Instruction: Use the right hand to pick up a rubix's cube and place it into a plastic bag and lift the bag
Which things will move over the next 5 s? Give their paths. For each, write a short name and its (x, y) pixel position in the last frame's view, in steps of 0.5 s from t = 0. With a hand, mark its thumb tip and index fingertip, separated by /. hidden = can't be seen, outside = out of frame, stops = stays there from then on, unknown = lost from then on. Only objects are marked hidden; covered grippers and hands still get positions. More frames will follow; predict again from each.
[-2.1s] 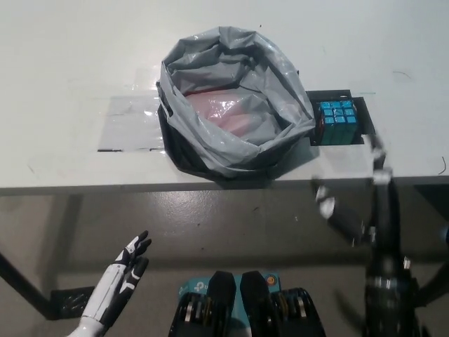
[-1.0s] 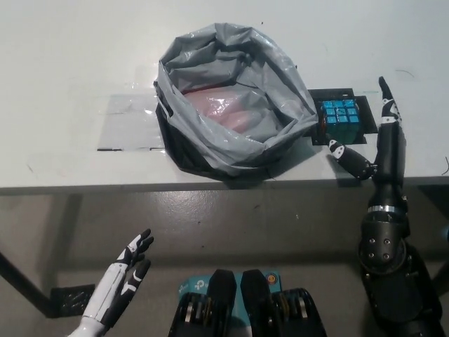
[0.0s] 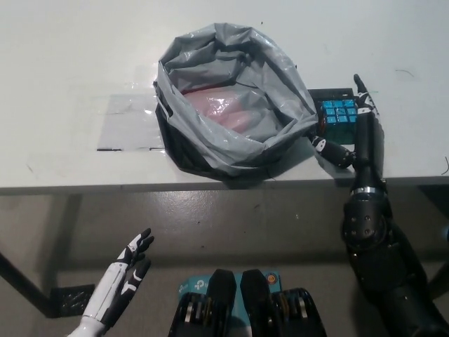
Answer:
Rubik's cube: (340, 122) (342, 119) (342, 119) (341, 119) (339, 116) (340, 110) (348, 108) (380, 53) (408, 1) hidden (210, 64)
left robot hand: (148, 260)/(149, 229) (148, 260)/(149, 229) (149, 259)/(150, 228) (149, 257)/(150, 226) (149, 253)/(151, 222) (149, 249)/(151, 218) (148, 249)/(150, 218) (148, 250)/(150, 219) (148, 251)/(151, 220) (150, 253)/(153, 223) (152, 251)/(155, 220)
right robot hand: (309, 134)/(356, 75) (318, 131)/(360, 77) (317, 127)/(360, 71) (312, 128)/(354, 73) (312, 121)/(347, 77) (321, 103)/(335, 88) (332, 101)/(346, 85) (372, 43)/(398, 19) (367, 0)/(398, 0) (210, 11)/(252, 4) (192, 64)/(204, 20)

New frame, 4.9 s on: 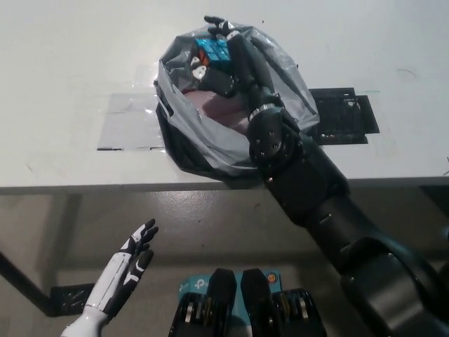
Rubik's cube: (214, 58) (196, 89) (191, 94) (190, 94) (190, 94) (192, 95) (213, 103) (227, 103) (253, 99) hidden hidden
grey plastic bag: (234, 101) (231, 101) (230, 102) (229, 102) (229, 102) (232, 104) (244, 102) (258, 96) (265, 74) (247, 34) (208, 8)
left robot hand: (152, 251)/(154, 220) (155, 252)/(156, 220) (156, 253)/(157, 220) (156, 252)/(157, 220) (156, 252)/(157, 221) (156, 252)/(157, 221) (157, 253)/(156, 220) (158, 254)/(156, 220) (159, 253)/(156, 219) (164, 246)/(156, 211) (165, 246)/(157, 211)
right robot hand: (194, 56)/(206, 18) (184, 94)/(197, 29) (173, 51)/(205, 6) (242, 8)/(297, 0) (261, 76)/(301, 21) (260, 125)/(289, 70) (293, 122)/(323, 85) (325, 93)/(338, 64) (328, 20)/(340, 3) (298, 0)/(312, 0) (284, 0)/(298, 0)

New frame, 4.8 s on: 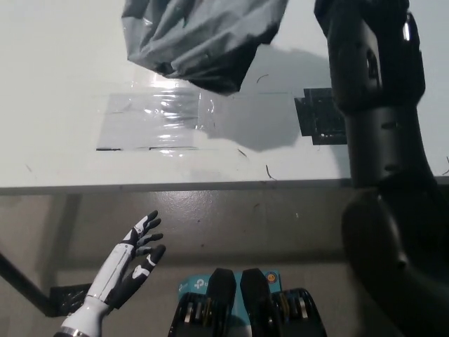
grey plastic bag: (212, 11) (202, 5) (187, 4) (184, 22) (202, 72) (231, 89) (272, 102) (276, 95) (268, 95) stops
left robot hand: (163, 246)/(156, 211) (167, 247)/(158, 211) (170, 246)/(160, 209) (173, 243)/(163, 205) (175, 242)/(163, 203) (177, 243)/(165, 204) (178, 246)/(165, 206) (179, 249)/(165, 209) (179, 247)/(166, 207) stops
right robot hand: (284, 0)/(298, 0) outside outside outside (243, 0)/(254, 0) (287, 39)/(301, 34) (337, 65)/(356, 55) (336, 52)/(356, 18) (319, 53)/(338, 8) (314, 23)/(354, 0) outside

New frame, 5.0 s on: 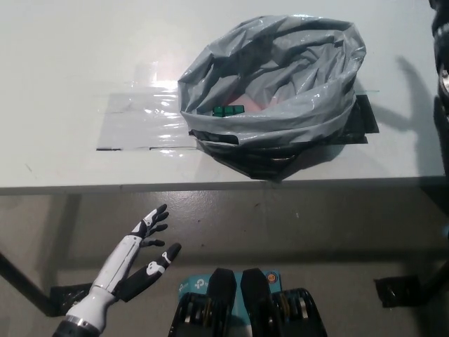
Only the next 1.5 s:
left robot hand: (180, 244)/(166, 205) (166, 230)/(166, 198) (162, 219)/(163, 189) (153, 267)/(156, 234)
right robot hand: outside (368, 104)/(427, 2) (333, 223)/(389, 140) (307, 303)/(340, 229)

